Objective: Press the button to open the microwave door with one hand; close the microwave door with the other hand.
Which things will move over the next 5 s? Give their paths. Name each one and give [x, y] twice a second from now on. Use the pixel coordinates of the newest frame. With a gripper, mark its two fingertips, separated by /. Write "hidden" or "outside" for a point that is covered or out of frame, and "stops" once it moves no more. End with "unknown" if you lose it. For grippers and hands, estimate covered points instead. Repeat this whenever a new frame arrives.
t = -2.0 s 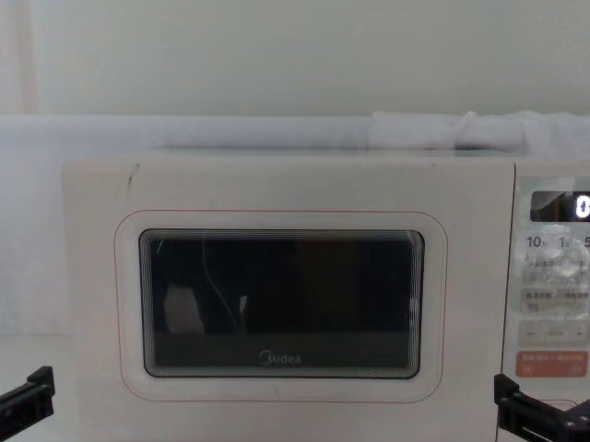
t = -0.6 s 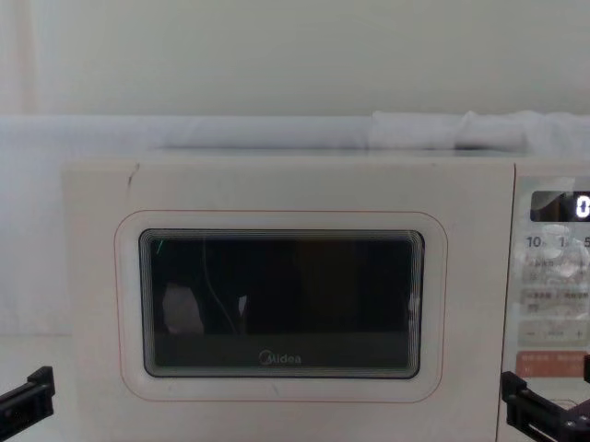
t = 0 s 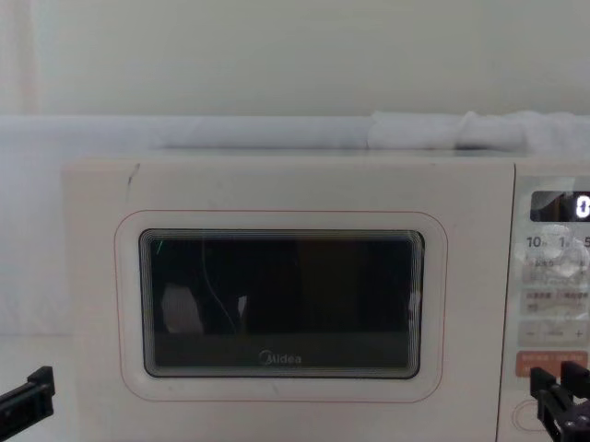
right gripper: [537, 378]/[567, 371] [551, 377]/[562, 375] [553, 371]/[564, 369] [573, 353]/[584, 351] [576, 366]/[587, 364] [568, 394]/[578, 393] [563, 409]/[573, 408] [560, 408]/[570, 407] [560, 405]/[570, 404] [554, 396]/[564, 395] [558, 415]/[568, 414]

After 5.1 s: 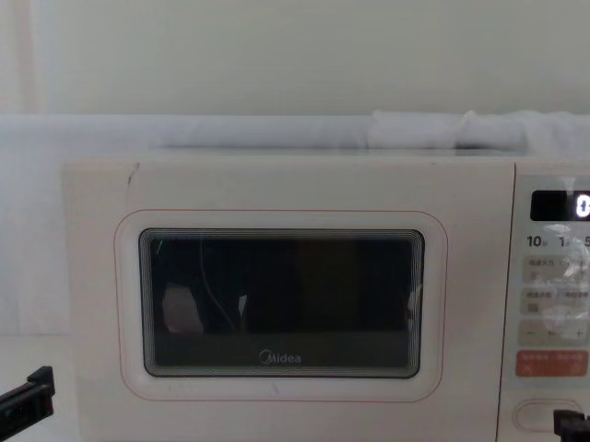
white microwave door with window: [288, 298] [288, 298] [288, 298] [288, 298] [288, 298] [286, 298] [283, 306] [190, 313] [80, 313] [48, 311] [48, 311]
right gripper: [559, 420]/[569, 419] [557, 417]/[567, 416] [553, 417]/[563, 416] [549, 416]/[559, 415] [546, 414]/[557, 413] [541, 409]/[551, 408] [535, 407]/[545, 406] [543, 408]/[553, 407] [556, 410]/[566, 409] outside outside

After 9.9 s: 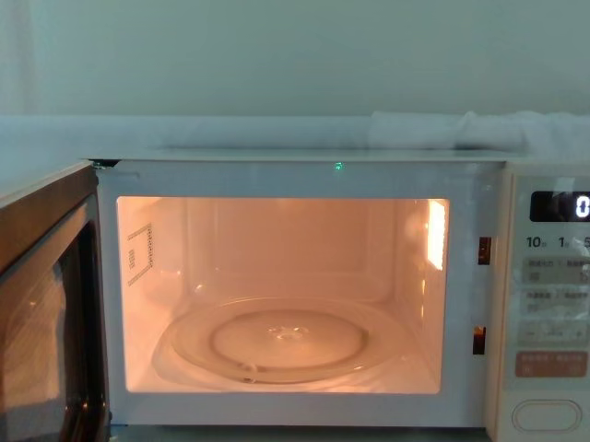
white microwave door with window: [48, 311] [48, 311] [48, 311] [48, 311] [48, 311] [132, 312] [215, 314] [299, 315] stops
left gripper: outside outside outside outside outside outside outside [263, 254]/[256, 247] [398, 261]/[391, 253] [489, 255]/[482, 246] [495, 224]/[488, 216]

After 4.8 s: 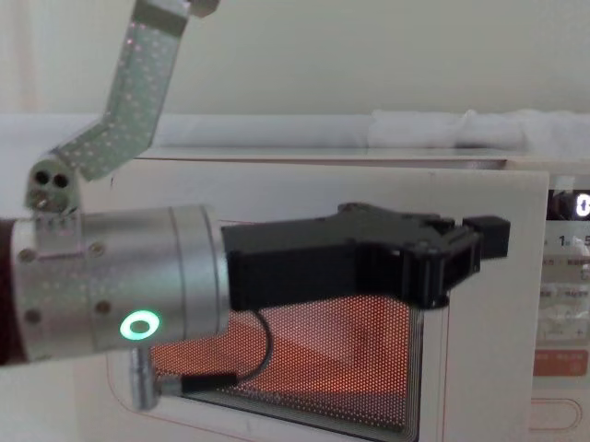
white microwave door with window: [298, 315] [298, 310] [296, 305] [292, 301] [287, 299] stops
left gripper: [506, 239]/[499, 230] [478, 202]/[472, 195] [457, 183]/[451, 177] [440, 177]/[433, 172] [429, 177]/[423, 171] [447, 164]/[441, 158] [388, 192]/[381, 187] [311, 231]/[301, 226] [116, 233]/[106, 228] outside [3, 314]/[0, 312]

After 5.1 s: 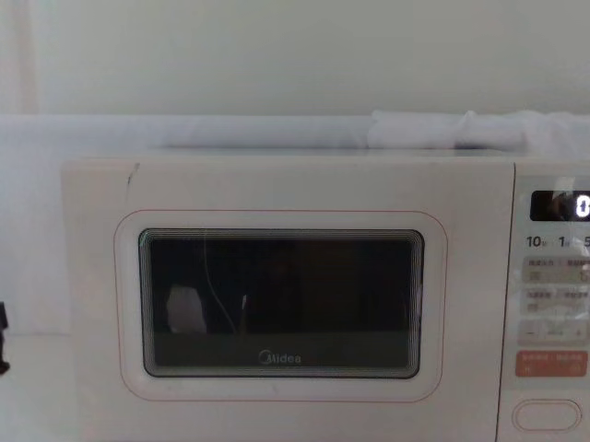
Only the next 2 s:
left gripper: [3, 314]/[0, 312] [24, 353]/[13, 351] [10, 381]/[0, 379] [25, 380]/[0, 375] [40, 378]/[0, 370]

